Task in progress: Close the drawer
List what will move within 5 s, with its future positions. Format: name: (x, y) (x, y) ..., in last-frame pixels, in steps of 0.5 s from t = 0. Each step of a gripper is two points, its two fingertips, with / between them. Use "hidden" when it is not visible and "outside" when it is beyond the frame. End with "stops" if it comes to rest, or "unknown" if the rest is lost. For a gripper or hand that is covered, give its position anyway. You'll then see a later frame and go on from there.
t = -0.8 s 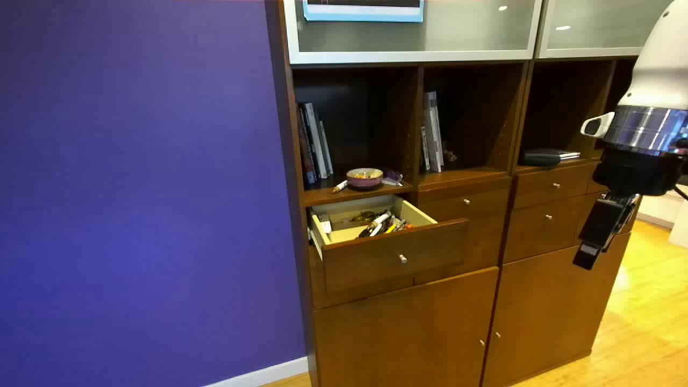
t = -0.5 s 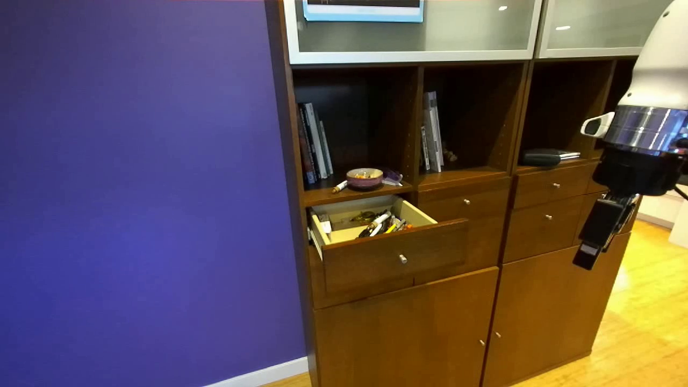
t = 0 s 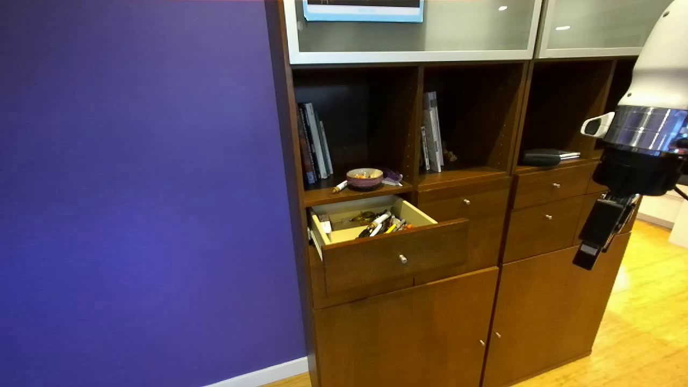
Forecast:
wooden drawer with metal knob: (387, 243) (387, 243) (387, 243) (387, 243) (387, 243) (387, 243) (380, 236) (373, 230) (368, 225) (362, 219) (361, 218)
gripper: (597, 248)/(581, 263) (571, 256)/(544, 269) (507, 261)/(466, 263) (457, 259)/(415, 260) (430, 254)/(392, 257) (431, 254)/(392, 258) (421, 250)/(386, 252) (401, 236)/(368, 237) (389, 225)/(360, 226) (384, 218)/(355, 218) (393, 241)/(362, 243)

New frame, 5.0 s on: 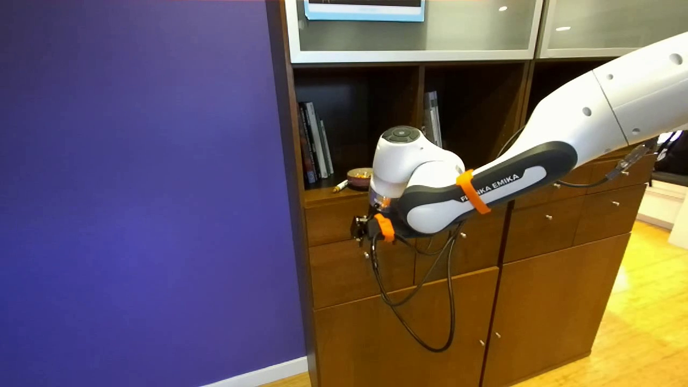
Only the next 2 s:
gripper: (393, 241)/(362, 243) (428, 229)/(396, 237) (479, 218)/(448, 225) (530, 206)/(498, 214) (549, 191)/(519, 195)

